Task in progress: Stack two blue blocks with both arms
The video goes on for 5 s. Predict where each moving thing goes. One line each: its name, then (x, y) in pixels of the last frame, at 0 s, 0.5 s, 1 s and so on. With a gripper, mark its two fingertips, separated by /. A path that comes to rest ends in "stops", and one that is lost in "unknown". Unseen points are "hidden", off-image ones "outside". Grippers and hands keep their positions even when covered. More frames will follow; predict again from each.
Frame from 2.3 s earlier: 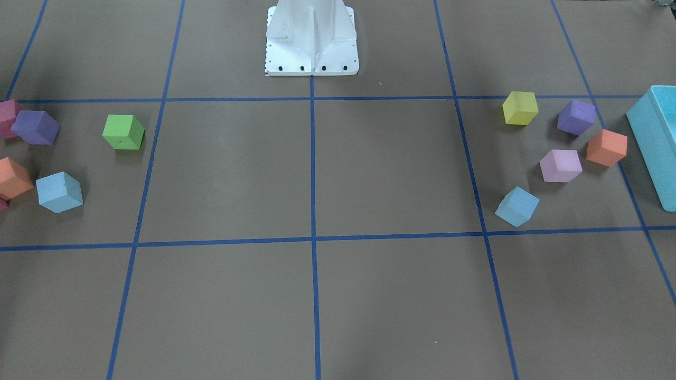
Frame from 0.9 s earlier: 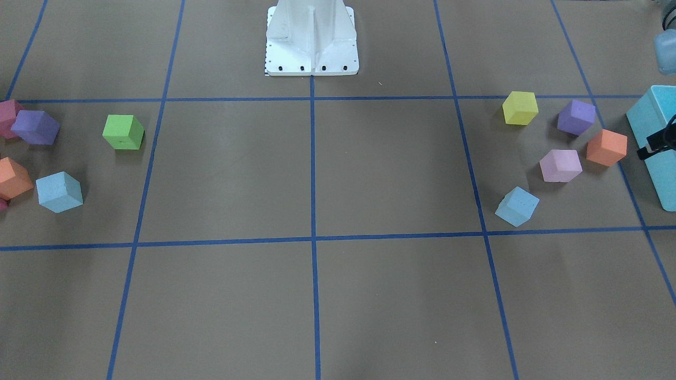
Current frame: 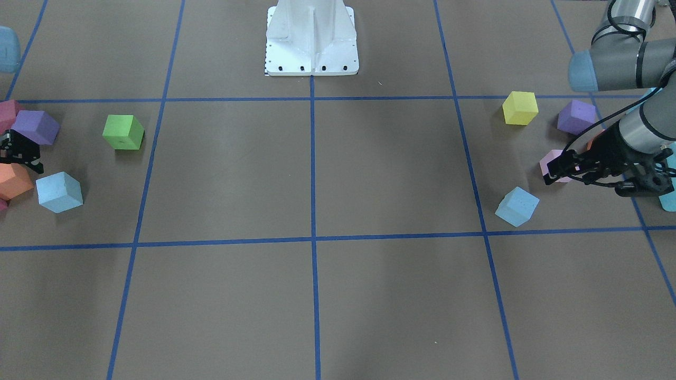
light blue block: (59, 192) (59, 192) (59, 192) (59, 192) (59, 192) (59, 192) (59, 192) (60, 192) (62, 193) (64, 194) (73, 195)
robot's left gripper: (583, 182)/(547, 181) (563, 187)/(525, 182) (551, 195)/(512, 186) (547, 199)/(508, 189) (548, 200)/(509, 189) (550, 202)/(511, 190) (552, 204)/(513, 193) (549, 206)/(511, 194) (549, 207)/(510, 195) (548, 208)/(510, 197) (539, 209)/(502, 198)
robot's right gripper: (40, 171)/outside (43, 183)/outside (51, 186)/(4, 198) (57, 186)/(12, 198) (67, 184)/(24, 195) (76, 185)/(34, 196) (73, 183)/(33, 194) (73, 185)/(34, 196) (76, 188)/(42, 198) (78, 192)/(50, 200) (85, 195)/(58, 204)

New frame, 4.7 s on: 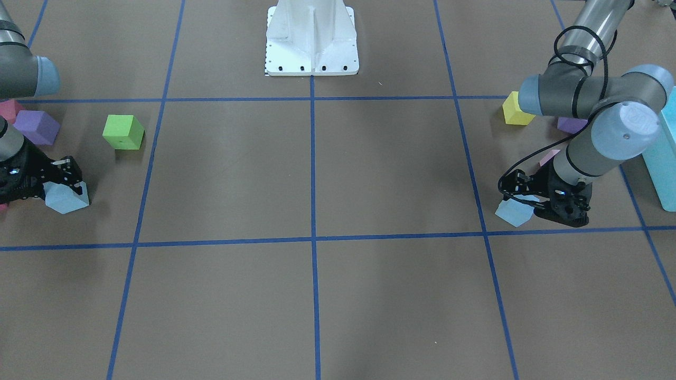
light blue block: (66, 194) (79, 195) (93, 196) (139, 194) (192, 190) (234, 192) (274, 195) (306, 195) (309, 188) (312, 182) (312, 182)
light blue block: (518, 207) (517, 207) (516, 208) (513, 207) (510, 205) (502, 206) (493, 207) (484, 208) (476, 209) (466, 209) (430, 207)
robot's left gripper: (544, 208)/(506, 197) (539, 211)/(502, 199) (539, 213)/(503, 201) (534, 212)/(498, 200) (527, 210)/(493, 198) (519, 208)/(499, 201) (513, 208)/(491, 205) (494, 209)/(473, 210) (485, 209)/(464, 211) (481, 209)/(459, 212) (460, 207)/(438, 210)
robot's right gripper: (80, 193)/(54, 201) (90, 196)/(63, 204) (106, 194)/(77, 202) (162, 192)/(135, 198) (205, 191)/(177, 195) (257, 197)/(230, 199) (303, 203)/(276, 202) (322, 199)/(297, 199) (327, 187)/(302, 188) (328, 187)/(295, 188) (327, 196)/(288, 197)

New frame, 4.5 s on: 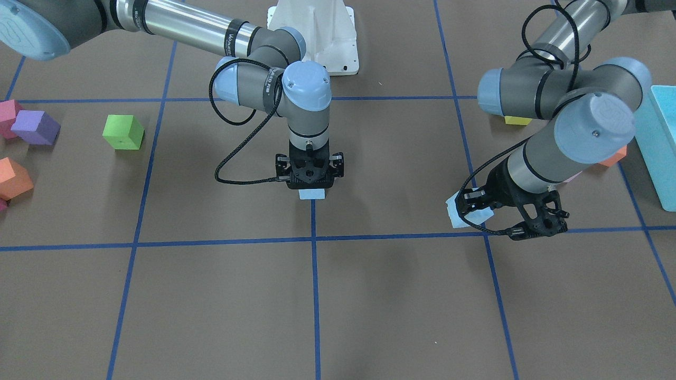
light blue block: (469, 209) (432, 207) (396, 205) (362, 200) (338, 187) (315, 176) stops
robot's left gripper: (482, 209)/(460, 212) (462, 207)/(440, 211) (420, 205)/(397, 208) (370, 198)/(347, 200) (343, 183)/(320, 185) (328, 174)/(306, 175) (324, 170)/(303, 171) (325, 170)/(303, 171) (334, 170)/(295, 171) (334, 166)/(293, 166) (392, 170)/(348, 167)
robot's right gripper: (327, 187)/(295, 188) (328, 195)/(289, 197) (291, 202)/(249, 205) (250, 219)/(205, 223) (231, 228)/(184, 233) (228, 230)/(181, 235) (223, 231)/(176, 236) (222, 232)/(175, 236) (222, 232)/(175, 236) (221, 231)/(174, 238) (187, 241)/(137, 249)

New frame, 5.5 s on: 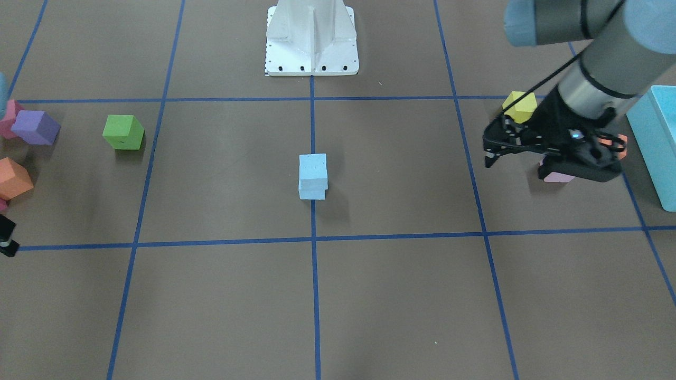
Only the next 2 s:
robot's left gripper: (534, 174)/(486, 163) outside/(632, 153) outside outside outside
robot's right gripper: (16, 252)/outside outside outside outside outside

